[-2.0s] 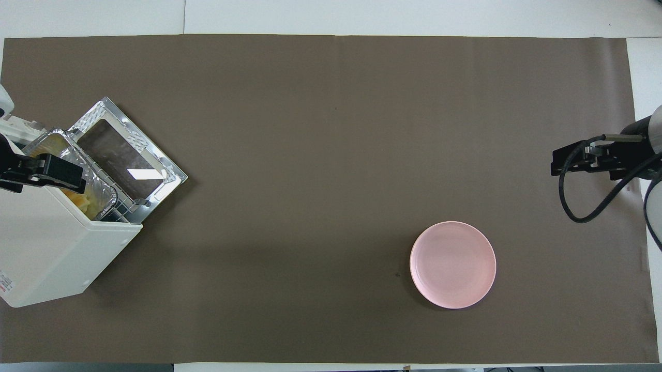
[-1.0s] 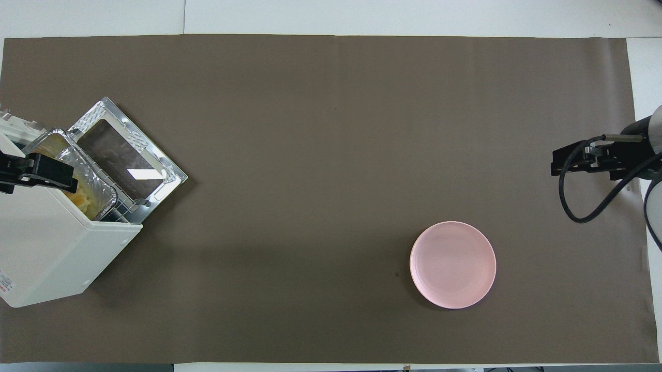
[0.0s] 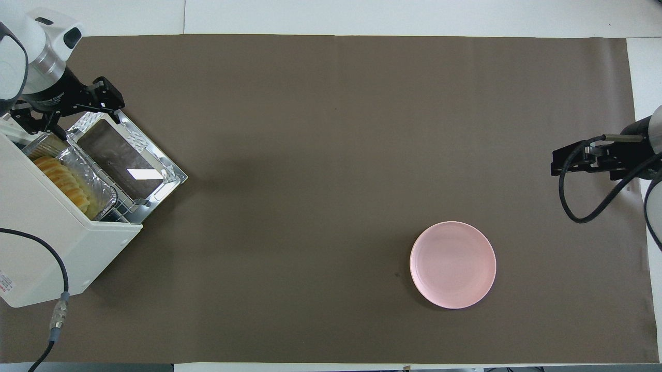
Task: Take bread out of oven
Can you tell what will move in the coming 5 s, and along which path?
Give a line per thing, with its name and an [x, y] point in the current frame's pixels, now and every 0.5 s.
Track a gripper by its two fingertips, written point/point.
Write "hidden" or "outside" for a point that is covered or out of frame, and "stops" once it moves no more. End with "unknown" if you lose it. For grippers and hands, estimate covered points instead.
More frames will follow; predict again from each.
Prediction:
aluminium foil tray: [68, 179] [68, 179] [68, 179] [68, 179] [68, 179] [72, 180] [92, 164] [177, 142] [256, 159] [292, 162] [304, 169]
yellow ridged bread: [62, 183] [62, 183] [62, 183] [62, 183] [62, 183] [66, 184] [87, 163] [142, 131] hidden [289, 151] [299, 160]
robot's left gripper: [113, 119]/[63, 134] [108, 123]/[64, 144] [113, 139]/[72, 159] [114, 151]/[74, 171] [113, 155]/[83, 170] [99, 167]/[97, 168] [120, 141]/[120, 142] [232, 120]/[232, 120] [295, 140]/[294, 141] [321, 159]/[320, 159] [341, 182]/[341, 182]

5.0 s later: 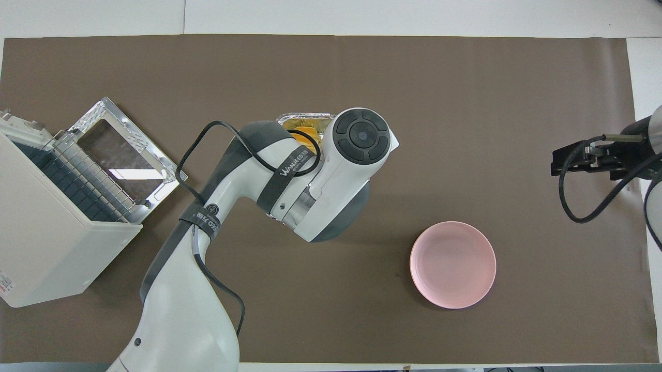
aluminium foil tray: [305, 169] [321, 195] [322, 199] [326, 202] stops
yellow ridged bread: [300, 161] [314, 185] [314, 189] hidden [318, 193] stops
robot's left gripper: [344, 185]/[343, 185] [349, 197]/[348, 197] [347, 199]/[346, 199] [359, 186]/[337, 185] [289, 133]/[242, 133] [153, 134]/[98, 126] [93, 179]/[33, 174] [84, 186]/[26, 183] [91, 190]/[34, 188] [104, 188]/[50, 188] [106, 188]/[52, 188]
robot's right gripper: [612, 174]/[556, 170] [612, 174]/[556, 170] [612, 174]/[556, 170] [612, 174]/[556, 170] [612, 174]/[556, 170] [609, 173]/[553, 170] [500, 179]/[450, 185] [413, 188]/[372, 190] [385, 197]/[348, 195] [375, 203]/[348, 200] [367, 207]/[358, 205]

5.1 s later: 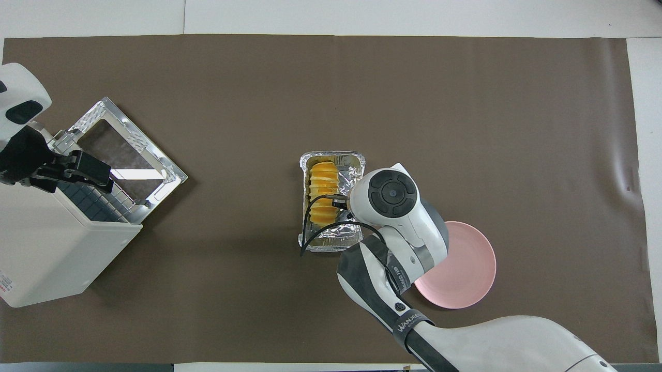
aluminium foil tray: [332, 202] [341, 185] [443, 152] [446, 162] [450, 163] stops
yellow ridged bread: [324, 193] [335, 177] [430, 146] [432, 157] [435, 158] [435, 158] [435, 158] [436, 158] [440, 158] [452, 169] [458, 228]
robot's right gripper: [364, 206]/[360, 205] [404, 175]/[403, 175] [469, 163]/[469, 163] [471, 169]/[471, 169] [487, 164]/[465, 162] [470, 158]/[435, 155] [470, 163]/[437, 160] [456, 165]/[439, 163] [450, 163]/[446, 163] [470, 191]/[467, 191] [469, 254]/[465, 254]

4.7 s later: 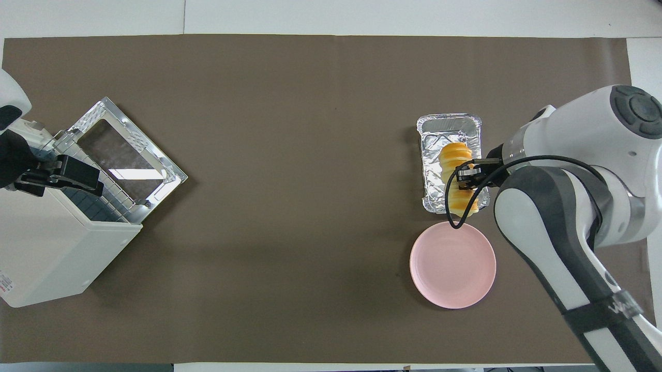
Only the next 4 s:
yellow ridged bread: [459, 179] [457, 260] [452, 267] stops
robot's right gripper: [474, 223]/[471, 223] [466, 264]/[463, 264] [462, 272]/[456, 272] [490, 246]/[455, 247] [566, 209]/[512, 210] [599, 179]/[541, 182] [614, 173]/[555, 174] stops

